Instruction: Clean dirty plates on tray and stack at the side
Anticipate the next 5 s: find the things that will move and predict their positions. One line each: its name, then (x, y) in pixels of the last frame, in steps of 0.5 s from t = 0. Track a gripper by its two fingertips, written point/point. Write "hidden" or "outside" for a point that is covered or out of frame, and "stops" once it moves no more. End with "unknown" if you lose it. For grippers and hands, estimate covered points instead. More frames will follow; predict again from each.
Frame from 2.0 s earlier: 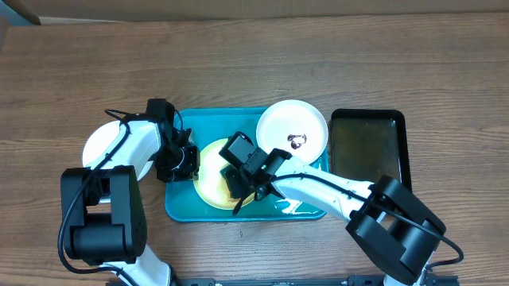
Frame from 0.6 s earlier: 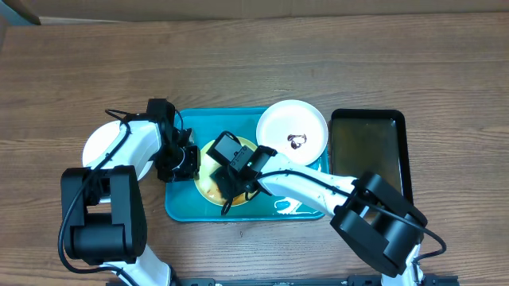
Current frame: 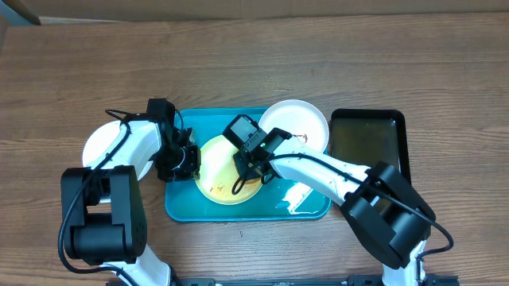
yellow plate: (230, 169) (229, 171) (229, 172) (229, 171) (226, 163) (218, 147) (214, 138) (210, 129) stops
green and yellow sponge: (249, 172) (225, 178) (220, 185) (237, 177) (280, 156) (326, 145) (341, 153) (355, 161) (361, 149) (364, 161) (364, 164)
robot's left gripper: (195, 177)/(195, 177) (195, 178)/(195, 178) (195, 178)/(195, 178) (195, 178)/(195, 178) (194, 175)/(195, 175) (179, 144)/(179, 144) (184, 138)/(185, 138) (182, 132)/(182, 132) stops
robot's right gripper: (255, 165)/(255, 165) (233, 172)/(233, 172) (228, 186)/(228, 186) (248, 172)/(248, 172) (269, 146)/(269, 146) (352, 138)/(352, 138) (367, 149)/(367, 149) (361, 163)/(361, 163) (364, 150)/(364, 150) (370, 164)/(370, 164) (364, 166)/(381, 167)

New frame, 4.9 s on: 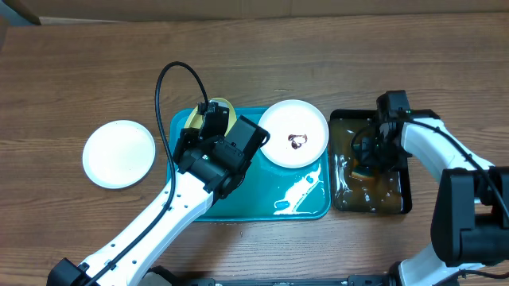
yellow plate: (209, 130) (209, 130) (209, 129) (207, 126) (204, 124) (201, 117) (197, 109) (178, 118) (127, 132) (113, 141) (121, 153)
robot's left gripper: (182, 133)/(183, 133) (183, 133)/(183, 133) (183, 133)/(183, 133) (183, 133)/(183, 133) (185, 134)/(185, 134) (175, 120)/(175, 120) (175, 117)/(175, 117) (161, 123)/(161, 123) (87, 149)/(87, 149) (78, 162)/(79, 161) (100, 154)/(111, 143)
robot's right gripper: (364, 166)/(381, 167) (361, 149)/(379, 151) (357, 168)/(371, 170) (366, 172)/(367, 172) (368, 157)/(368, 157) (365, 169)/(366, 169) stops

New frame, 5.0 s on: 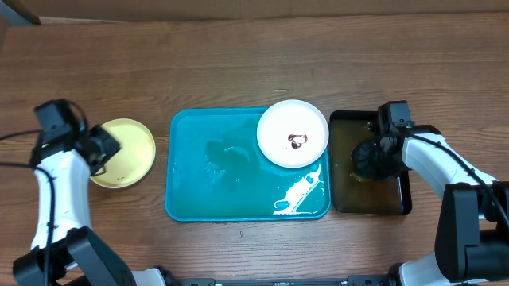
white plate: (293, 133) (293, 133) (289, 144) (285, 154) (282, 161) (282, 163) stops
green and yellow sponge: (362, 164) (362, 164) (362, 165) (362, 165) (362, 165) (361, 164) (360, 163) (333, 158) (300, 152) (281, 170) (280, 175)
robot's left gripper: (100, 154)/(111, 143) (207, 115)/(232, 117) (244, 122)/(267, 129) (251, 140)/(255, 141) (248, 153)/(248, 154) (246, 160)/(246, 160) stops
robot's right gripper: (365, 170)/(366, 170) (365, 171)/(366, 171) (365, 171)/(366, 171) (365, 172)/(366, 172) (365, 175)/(365, 175) (365, 151)/(365, 151) (361, 168)/(362, 168) (362, 153)/(363, 153) (307, 150)/(308, 150) (281, 172)/(281, 172) (285, 174)/(285, 174)

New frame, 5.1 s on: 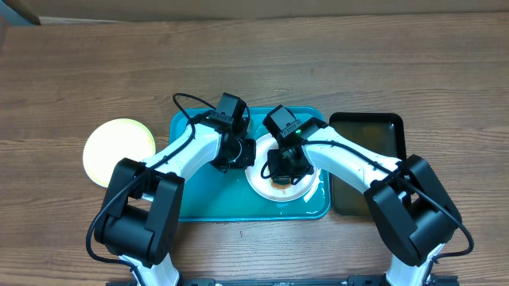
green and yellow sponge: (281, 176) (280, 175) (267, 180) (291, 162) (298, 170) (269, 172) (277, 164) (299, 169) (273, 174) (275, 175) (295, 175)
robot's right gripper: (285, 174)/(285, 174) (308, 171)/(308, 171) (270, 180)/(270, 180) (297, 162)/(297, 162) (300, 173)/(300, 173) (270, 170)/(270, 170) (290, 160)/(290, 160) (309, 174)/(310, 174) (267, 174)/(268, 174) (280, 164)/(280, 164) (308, 176)/(309, 176)

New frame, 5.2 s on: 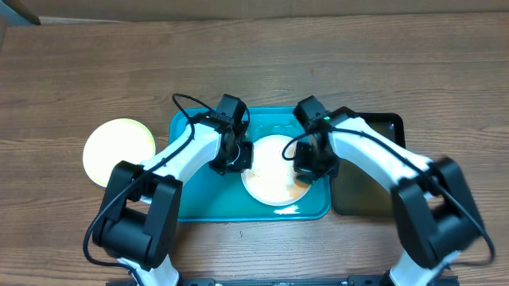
white plate: (277, 170) (244, 139) (231, 130) (226, 121) (224, 118) (224, 118) (224, 118) (224, 118) (224, 119) (213, 113) (211, 112)
green and yellow sponge: (303, 175) (341, 153) (365, 156) (362, 153) (363, 152) (360, 153) (357, 143) (352, 157) (352, 160) stops
robot's left gripper: (241, 167)/(242, 167) (203, 134)/(203, 134) (200, 127)/(200, 127) (199, 120)/(200, 120) (198, 118)/(198, 118) (197, 118)/(198, 118) (197, 118)/(198, 118) (197, 118)/(198, 118) (199, 119)/(199, 119) (191, 115)/(191, 115) (189, 114)/(189, 114)
robot's right gripper: (310, 174)/(310, 174) (352, 154)/(352, 154) (373, 155)/(374, 155) (371, 152)/(371, 152) (365, 150)/(366, 150) (360, 153)/(361, 153) (360, 140)/(360, 140) (356, 166)/(356, 166) (353, 158)/(357, 158) (354, 162)/(357, 162) (352, 162)/(360, 163)

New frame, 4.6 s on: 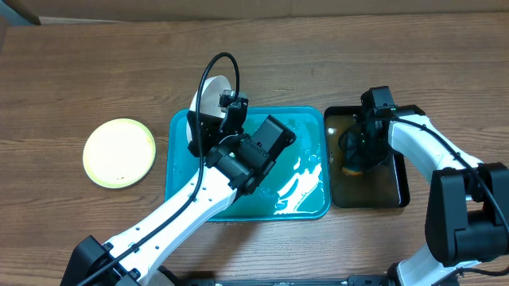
white plate: (211, 112) (211, 112) (211, 112) (173, 121) (141, 130) (133, 139) (124, 147) (118, 153) stops
robot's left gripper: (189, 115)/(189, 115) (189, 114)/(189, 114) (190, 115)/(190, 115) (154, 119)/(154, 119) (90, 147)/(90, 147) (79, 158)/(81, 156) (90, 142)/(126, 121) (134, 168)/(175, 157) (141, 178)/(183, 169) (138, 190)/(183, 184) (138, 190)/(183, 184)
robot's right gripper: (354, 162)/(357, 162) (352, 162)/(360, 163) (351, 158)/(366, 159) (360, 151)/(382, 153) (363, 157)/(385, 159) (363, 161)/(387, 164) (357, 150)/(384, 153) (345, 145)/(383, 147) (359, 153)/(401, 154) (372, 167)/(416, 166) (372, 168)/(416, 167)

